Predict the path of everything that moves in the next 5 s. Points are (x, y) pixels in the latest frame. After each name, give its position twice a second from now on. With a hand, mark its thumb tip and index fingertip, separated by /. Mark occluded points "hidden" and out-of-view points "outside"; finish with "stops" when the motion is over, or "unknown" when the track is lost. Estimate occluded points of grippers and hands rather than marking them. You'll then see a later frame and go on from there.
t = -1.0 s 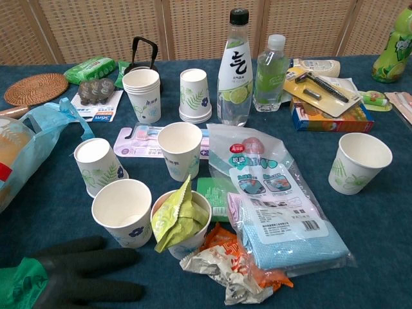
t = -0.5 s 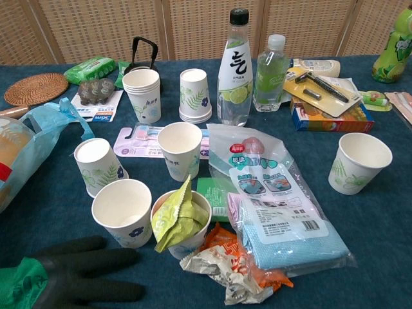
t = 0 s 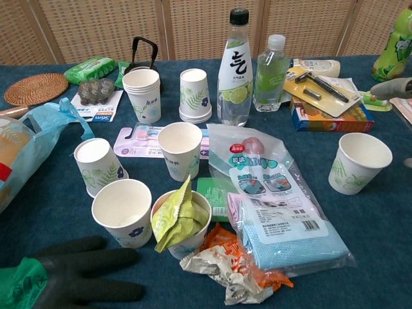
white paper cup with green leaf print: (358, 164) (358, 164) (358, 164) (359, 169) (341, 155) (330, 139) (342, 151) (362, 155) stops
five-fingered robot hand: (405, 162)/(371, 91) (375, 171)/(342, 109) (370, 182)/(337, 122) (360, 176)/(332, 136) (347, 157)/(324, 120) (345, 137)/(327, 102) (361, 151)/(346, 110) (404, 147)/(379, 93) (390, 160)/(352, 102) (360, 173)/(321, 120) (359, 174)/(321, 126)

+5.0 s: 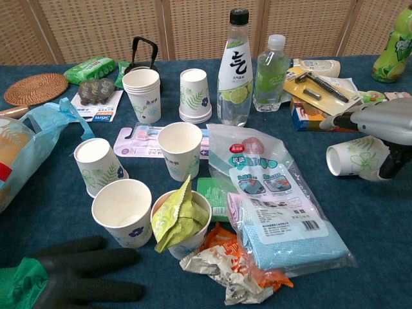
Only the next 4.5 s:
white paper cup with green leaf print: (362, 156) (363, 158) (365, 158) (346, 140) (345, 129) (351, 142) (362, 155) (358, 162) stops
five-fingered robot hand: (359, 174)/(321, 126) (355, 172)/(322, 135) (351, 166)/(332, 139) (334, 136)/(321, 112) (339, 121)/(325, 99) (349, 138)/(334, 109) (383, 141)/(360, 104) (405, 130)/(376, 88) outside outside

